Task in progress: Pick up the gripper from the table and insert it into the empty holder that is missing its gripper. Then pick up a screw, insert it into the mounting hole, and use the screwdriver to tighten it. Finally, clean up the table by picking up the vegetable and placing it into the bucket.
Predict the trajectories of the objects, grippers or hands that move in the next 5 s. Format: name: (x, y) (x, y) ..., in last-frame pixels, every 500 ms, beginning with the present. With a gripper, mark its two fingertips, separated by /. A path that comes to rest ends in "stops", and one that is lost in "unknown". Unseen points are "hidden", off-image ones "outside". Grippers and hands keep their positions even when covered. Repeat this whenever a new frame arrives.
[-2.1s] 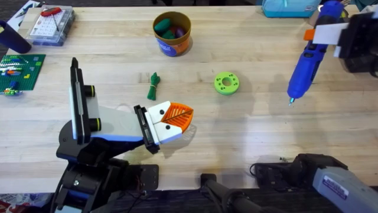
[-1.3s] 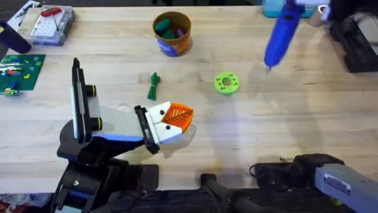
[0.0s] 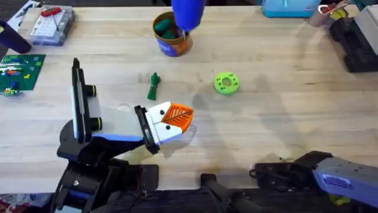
blue electric screwdriver: (188, 8) (176, 17) (164, 27) (155, 35) (149, 42) (145, 46) (144, 50) (145, 56) stops
right gripper: outside outside (145, 2)/(146, 0) (133, 17)/(132, 3) (128, 34)/(120, 8) (128, 50)/(114, 14) (129, 61)/(112, 21) (132, 67)/(118, 32) (131, 67)/(118, 36) stops

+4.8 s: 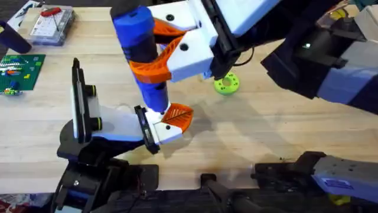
blue electric screwdriver: (142, 57) (144, 57) (144, 58) (144, 59) (143, 60) (142, 61) (141, 59) (147, 45) (182, 30) (242, 32) (284, 51)
right gripper: (130, 66)/(118, 36) (131, 65)/(120, 36) (131, 66)/(119, 36) (131, 67)/(119, 37) (130, 68)/(118, 38) (130, 68)/(118, 39) (128, 66)/(117, 37) (128, 38)/(122, 20) (158, 4)/(159, 3) (222, 14)/(225, 10) (263, 51)/(270, 41)

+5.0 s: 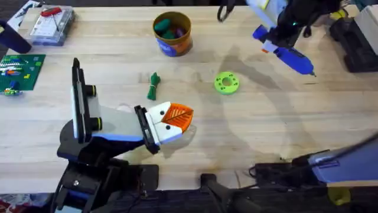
blue electric screwdriver: (284, 51) (282, 65) (279, 67) stops
left gripper: (193, 109)/(194, 111) (193, 109)/(194, 111) (188, 103)/(197, 118) (179, 87)/(198, 116) (158, 55)/(187, 75) (148, 33)/(178, 46) (139, 56)/(164, 62) (142, 86)/(164, 93) (142, 86)/(164, 93) (142, 87)/(164, 94) (133, 81)/(159, 87)
right gripper: (263, 51)/(270, 41) (265, 67)/(269, 58) (262, 74)/(270, 55) (256, 73)/(269, 49) outside outside (282, 38)/(288, 33) (285, 41)/(291, 37) (285, 41)/(291, 37) (285, 42)/(291, 37) (283, 48)/(299, 45)

